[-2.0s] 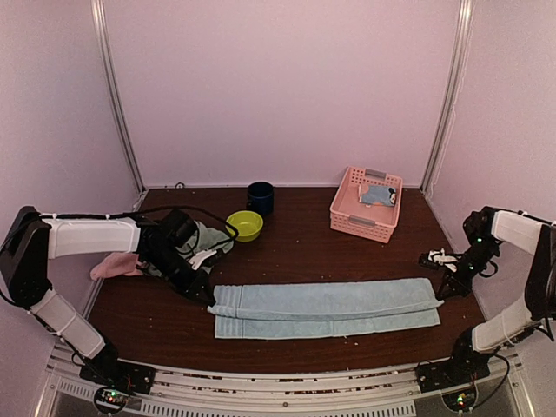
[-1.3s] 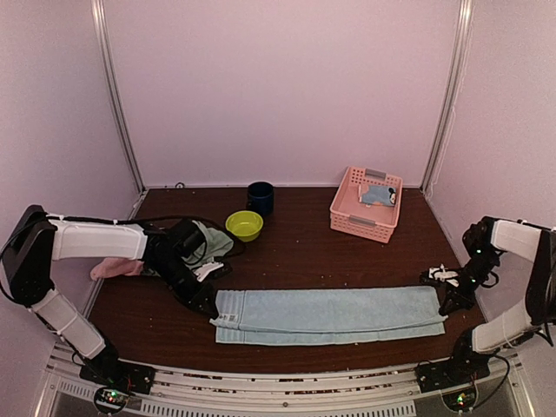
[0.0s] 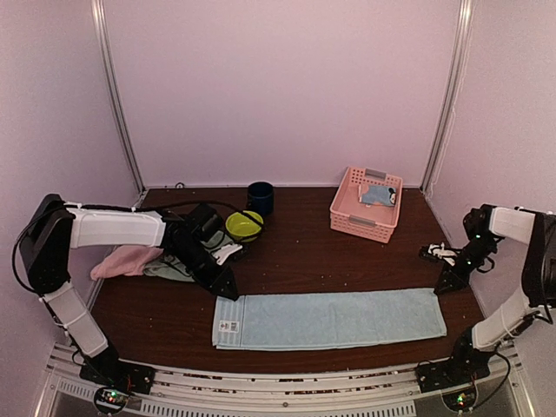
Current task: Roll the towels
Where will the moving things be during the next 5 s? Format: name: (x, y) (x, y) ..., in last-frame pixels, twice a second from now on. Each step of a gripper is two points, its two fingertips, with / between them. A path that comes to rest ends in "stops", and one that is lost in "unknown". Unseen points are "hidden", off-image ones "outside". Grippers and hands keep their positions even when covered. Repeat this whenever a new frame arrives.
light blue towel: (328, 320) (328, 320) (329, 298) (330, 287) (331, 287) stops
robot's left gripper: (235, 297)/(238, 298) (233, 299)/(233, 299) (234, 275)/(234, 275) (233, 255)/(237, 257) (234, 298)/(234, 298) (235, 302)/(235, 303) stops
robot's right gripper: (436, 292)/(437, 287) (427, 290)/(429, 288) (423, 260)/(425, 259) (426, 221)/(438, 216) (426, 282)/(429, 280) (430, 287)/(435, 284) (428, 273)/(437, 270) (427, 275)/(435, 273) (426, 275)/(434, 273) (427, 274)/(431, 273) (417, 271)/(417, 271)

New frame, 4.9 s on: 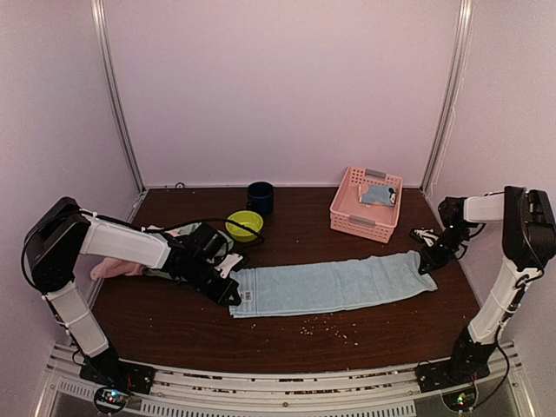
light blue towel: (332, 286) (342, 283) (351, 280) (350, 278) (336, 281) (328, 283) (320, 284) (315, 285) (310, 286) (307, 287) (304, 288)
robot's left gripper: (239, 303)/(239, 303) (236, 300)/(236, 300) (227, 285)/(228, 286) (236, 289)/(236, 289) (238, 289)/(238, 289) (240, 293)/(240, 293) (242, 294)/(242, 295) (247, 296)/(247, 296) (251, 299)/(251, 299) stops
robot's right gripper: (420, 272)/(421, 271) (430, 265)/(431, 265) (445, 251)/(445, 251) (427, 237)/(428, 237) (381, 250)/(381, 250) (343, 259)/(343, 259) (308, 271)/(308, 270) (293, 271)/(293, 271) (278, 276)/(278, 276) (269, 276)/(270, 276) (260, 281)/(261, 281)

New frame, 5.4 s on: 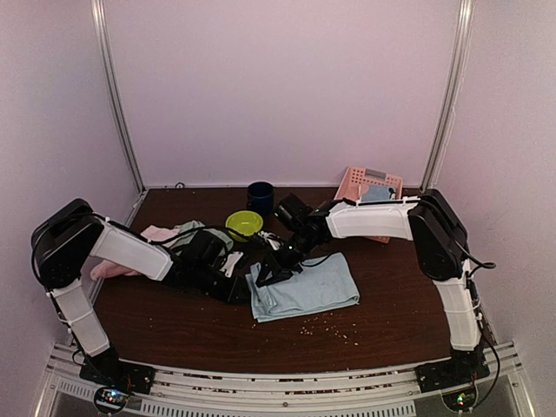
robot's left gripper: (252, 299)/(252, 299) (252, 299)/(252, 299) (247, 299)/(247, 299) (248, 282)/(248, 282) (261, 288)/(261, 288) (258, 288)/(258, 288) (263, 266)/(264, 266) (286, 269)/(286, 269) (332, 328)/(332, 328) (344, 333)/(344, 333) (350, 333)/(350, 334)
robot's right gripper: (259, 285)/(259, 285) (261, 291)/(262, 291) (257, 291)/(262, 292) (278, 267)/(282, 265) (337, 264)/(339, 262) (346, 287)/(347, 285) (345, 318)/(346, 314) (351, 274)/(352, 271) (357, 273)/(358, 271) (356, 282)/(358, 280) (364, 300)/(365, 298)

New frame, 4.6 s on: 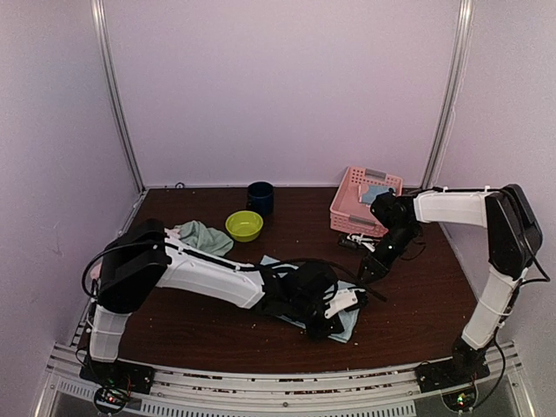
light blue towel: (303, 298) (303, 299) (300, 298) (298, 297) (305, 294) (312, 291) stops
robot's left gripper: (342, 331)/(342, 331) (348, 338)/(348, 338) (305, 340)/(305, 341) (277, 267)/(278, 269) (294, 265)/(296, 266) (318, 261)/(321, 263) (306, 240)/(315, 260) (307, 325)/(308, 345) (308, 327)/(309, 344) (310, 334)/(310, 336) (306, 326)/(306, 327)
robot's right gripper: (358, 285)/(359, 283) (364, 301)/(366, 299) (366, 303)/(367, 300) (372, 247)/(376, 242) (383, 203)/(407, 193) (387, 199)/(408, 191) (384, 222)/(397, 210) (380, 232)/(391, 222) (379, 235)/(390, 225) (379, 237)/(387, 229) (370, 289)/(370, 277)

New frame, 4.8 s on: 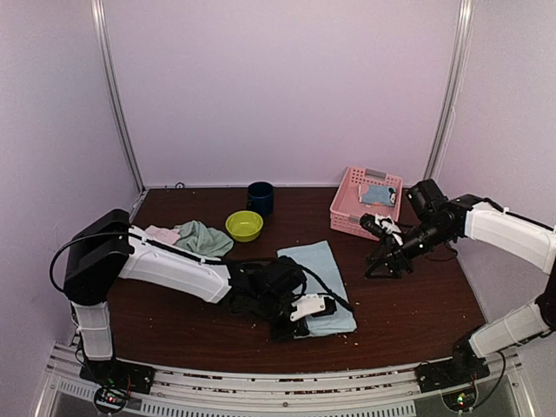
robot's left gripper: (307, 332)/(307, 333) (309, 334)/(309, 334) (308, 336)/(308, 336) (308, 336)/(308, 336) (305, 335)/(305, 336) (302, 336)/(302, 336) (299, 331)/(299, 331) (295, 296)/(299, 312) (310, 330)/(309, 345) (312, 328)/(310, 338) (314, 338)/(313, 342)
robot's right gripper: (366, 274)/(367, 260) (369, 324)/(367, 308) (353, 336)/(348, 312) (338, 342)/(334, 325) (332, 332)/(331, 331) (331, 334)/(331, 333) (331, 332)/(331, 332) (329, 332)/(329, 332) (328, 334)/(328, 334) (328, 334)/(328, 334) (335, 319)/(335, 316)

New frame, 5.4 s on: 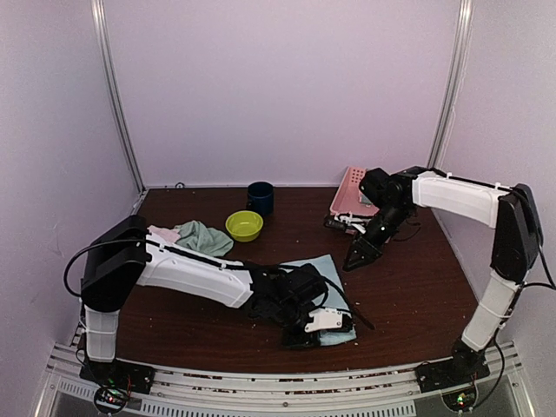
robot's left gripper: (318, 342)/(317, 345) (316, 338)/(316, 340) (315, 336)/(316, 337) (318, 335)/(318, 335) (318, 334)/(318, 334) (278, 290)/(284, 297) (290, 291)/(293, 313) (308, 319)/(307, 337) (313, 326)/(312, 335) (311, 332)/(310, 336) (308, 336)/(308, 340)
robot's right gripper: (346, 268)/(347, 263) (372, 206)/(374, 199) (359, 300)/(356, 290) (335, 335)/(333, 321) (325, 332)/(325, 330) (322, 338)/(322, 337) (322, 326)/(322, 325) (321, 327)/(321, 327) (321, 326)/(321, 326) (326, 284)/(327, 281) (321, 293)/(323, 289)

